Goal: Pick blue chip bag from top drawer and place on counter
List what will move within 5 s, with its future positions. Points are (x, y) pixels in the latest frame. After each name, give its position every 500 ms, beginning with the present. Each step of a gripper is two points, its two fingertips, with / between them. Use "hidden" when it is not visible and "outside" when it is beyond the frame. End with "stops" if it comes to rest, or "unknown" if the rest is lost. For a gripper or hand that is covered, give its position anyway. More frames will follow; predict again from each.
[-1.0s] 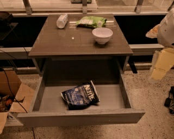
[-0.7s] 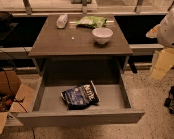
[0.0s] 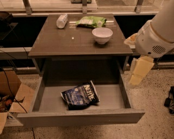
robot gripper: (125, 43)/(129, 87) (112, 47)/(117, 89) (106, 49)/(110, 89) (102, 50)/(104, 89) (93, 52)/(95, 89) (87, 55)/(89, 90) (85, 59)/(89, 93) (84, 63)/(89, 96) (81, 69)/(88, 101) (81, 74)/(88, 104) (83, 78)/(89, 108)

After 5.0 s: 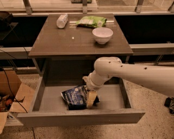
blue chip bag: (80, 96) (80, 96) (79, 94) (78, 90) (77, 88) (75, 83) (71, 75) (66, 58) (59, 43) (60, 38) (61, 33)
robot gripper: (83, 78)/(89, 108) (85, 80)/(89, 106) (85, 81)/(88, 99) (85, 85)/(86, 94) (84, 84)/(85, 90) (83, 79)/(84, 84) (81, 71)/(83, 75) (76, 52)/(78, 58) (70, 36)/(73, 42) (69, 31)/(71, 37) (69, 27)/(70, 32)

